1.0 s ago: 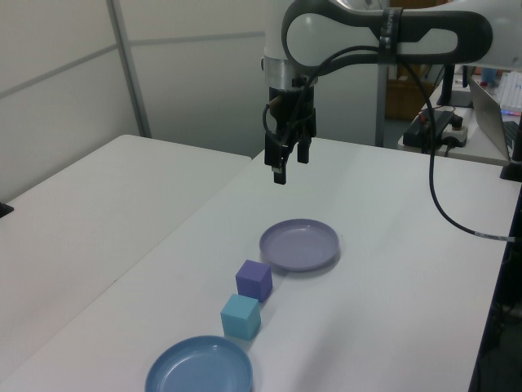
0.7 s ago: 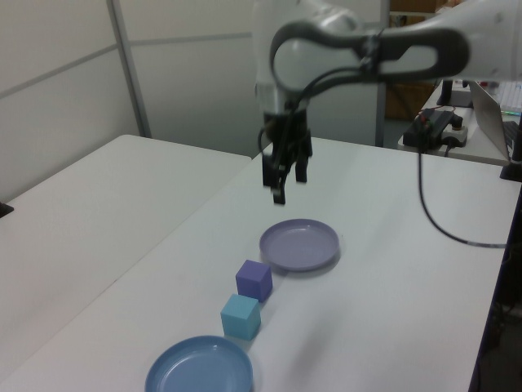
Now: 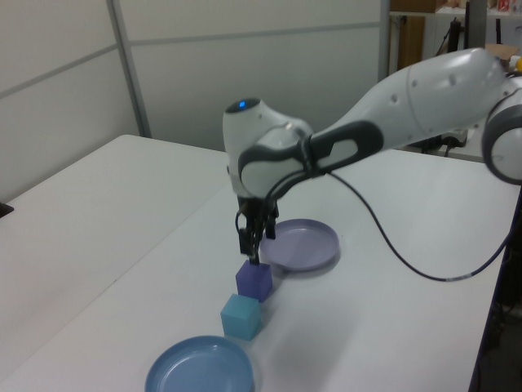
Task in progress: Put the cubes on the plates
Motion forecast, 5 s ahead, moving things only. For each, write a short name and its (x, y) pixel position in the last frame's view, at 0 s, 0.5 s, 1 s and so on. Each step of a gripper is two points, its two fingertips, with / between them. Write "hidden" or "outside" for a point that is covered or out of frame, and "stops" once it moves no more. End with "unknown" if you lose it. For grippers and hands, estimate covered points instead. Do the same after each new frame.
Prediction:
purple cube: (254, 281) (251, 283) (252, 282) (251, 281) (268, 228) (288, 236) (293, 245) stops
gripper: (272, 239)/(257, 263) (265, 251)/(249, 276) (262, 251)/(246, 276) (259, 270)/(248, 289) (277, 219)/(265, 233) (296, 227)/(284, 241) (284, 234)/(268, 257) (261, 279)/(247, 307) (255, 285)/(240, 314) (250, 291)/(235, 320) (250, 298)/(235, 326)

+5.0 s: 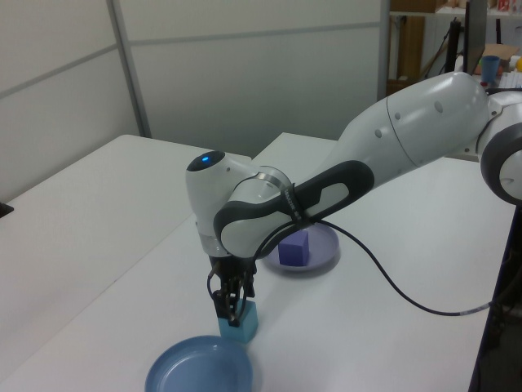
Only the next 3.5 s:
light blue cube: (238, 320) (238, 316) (221, 324) (215, 358) (221, 368) stops
gripper: (250, 298)/(235, 326) (247, 303)/(238, 320) (225, 303)/(215, 320) (223, 326)/(208, 357) (251, 254)/(228, 286) (301, 177)/(273, 199) (308, 167)/(280, 187) (309, 162)/(281, 181)

